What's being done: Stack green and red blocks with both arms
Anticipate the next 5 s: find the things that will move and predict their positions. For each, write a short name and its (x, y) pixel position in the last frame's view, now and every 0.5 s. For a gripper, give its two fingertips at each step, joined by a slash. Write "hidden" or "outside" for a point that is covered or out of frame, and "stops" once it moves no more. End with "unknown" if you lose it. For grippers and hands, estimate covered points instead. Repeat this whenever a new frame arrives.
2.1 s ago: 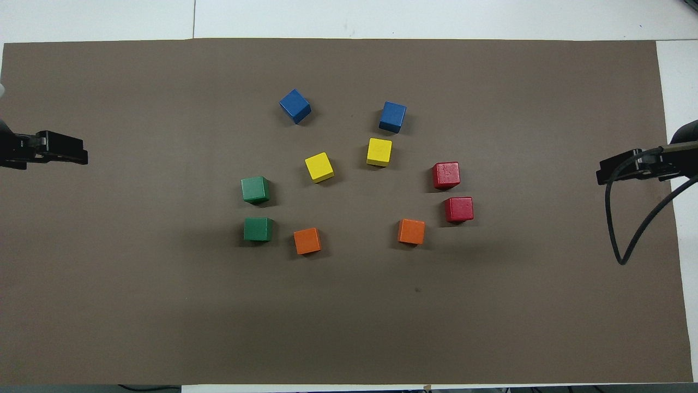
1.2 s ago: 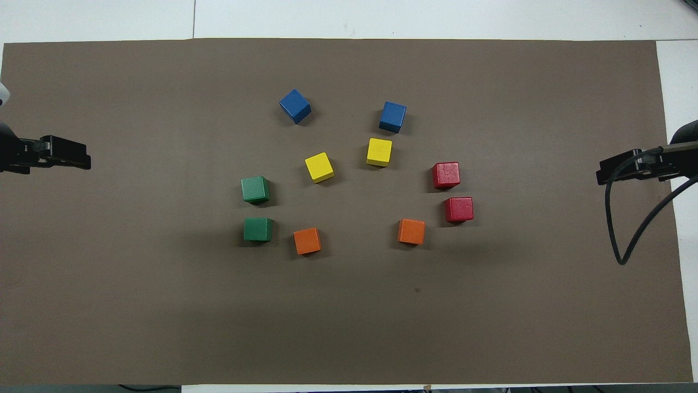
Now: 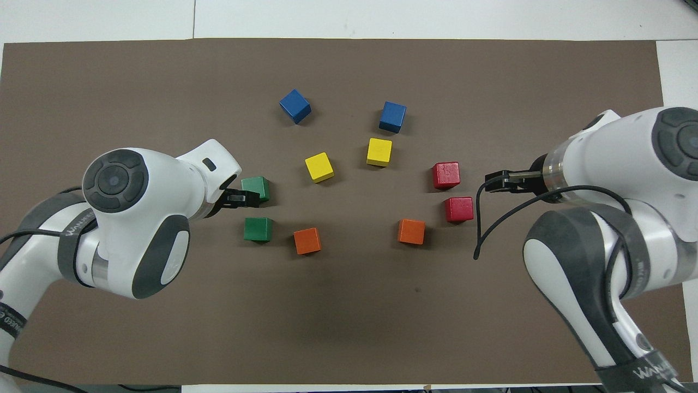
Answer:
green block: (257, 229) (257, 229) (257, 229) (257, 229) (257, 229) (209, 209) (156, 191) (82, 201) (84, 206) (94, 206) (97, 204)
red block: (459, 209) (459, 209) (459, 209) (459, 209) (459, 209) (462, 207) (470, 204) (543, 170) (566, 166) stops
robot's left gripper: (248, 198)/(205, 196) (263, 212)/(223, 209) (268, 219)/(229, 215) (274, 220)/(236, 216) (276, 223)/(246, 219) (270, 218)/(248, 215) (174, 180)/(150, 180) (81, 195)/(57, 194) (99, 198)/(76, 197) (110, 199)/(88, 199) (110, 198)/(88, 199)
robot's right gripper: (541, 186)/(493, 186) (495, 196)/(453, 196) (486, 199)/(446, 198) (483, 202)/(445, 201) (483, 206)/(444, 205) (478, 206)/(444, 205) (475, 202)/(453, 202) (572, 161)/(548, 164) (576, 161)/(553, 164) stops

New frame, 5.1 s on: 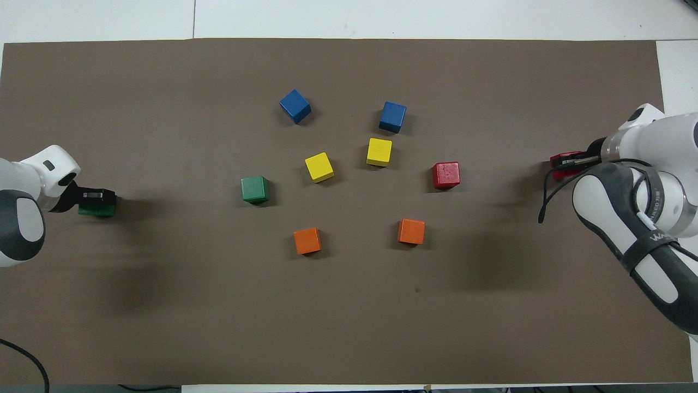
green block: (255, 190) (255, 190) (255, 190) (255, 190) (255, 190) (255, 190) (255, 190) (252, 188) (149, 178) (74, 185) (63, 192)
red block: (446, 175) (446, 175) (446, 175) (446, 175) (446, 175) (446, 175) (446, 175) (446, 175) (446, 175) (453, 173) (509, 161)
robot's left gripper: (110, 198)/(88, 198) (103, 185)/(64, 185) (137, 142)/(92, 143) (222, 143)/(177, 147) (260, 161)/(220, 165) (267, 172)/(229, 176) (274, 179)/(238, 183) (264, 179)/(242, 182) (176, 163)/(151, 164) (72, 183)/(46, 179) (86, 189)/(62, 184)
robot's right gripper: (577, 161)/(555, 164) (574, 161)/(553, 164) (573, 162)/(551, 165) (572, 163)/(551, 165) (582, 157)/(544, 164) (571, 139)/(529, 145) (489, 158)/(447, 157) (478, 170)/(438, 167) (470, 175)/(432, 172) (462, 173)/(436, 172) (524, 145)/(500, 148)

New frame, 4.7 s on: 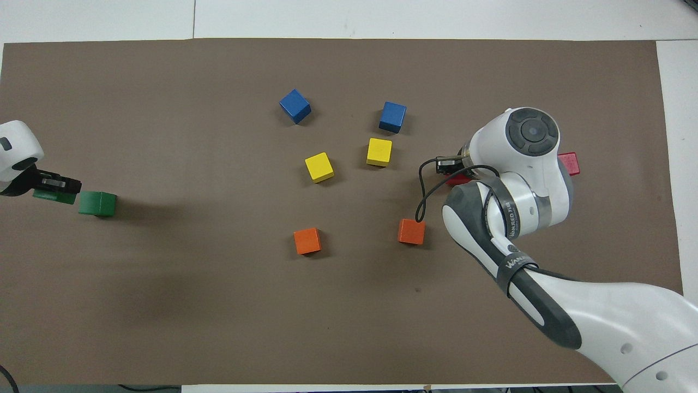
green block: (56, 191) (67, 193) (75, 196) stops
red block: (458, 172) (543, 154) (573, 152) (574, 158) stops
robot's left gripper: (73, 186)/(48, 181) (90, 189)/(67, 184) (88, 192)/(65, 187) (93, 193)/(70, 189) (93, 192)/(70, 188) (98, 193)/(59, 185) (67, 172)/(24, 163) (52, 156)/(0, 154) (54, 160)/outside (52, 172)/outside (58, 170)/outside
robot's right gripper: (469, 168)/(447, 168) (569, 139)/(545, 143) (581, 149)/(557, 153) (586, 154)/(563, 158) (584, 157)/(561, 160) (583, 159)/(560, 161) (585, 158)/(558, 162) (595, 156)/(554, 161) (597, 148)/(555, 153) (639, 170)/(586, 176) (662, 184)/(603, 192)

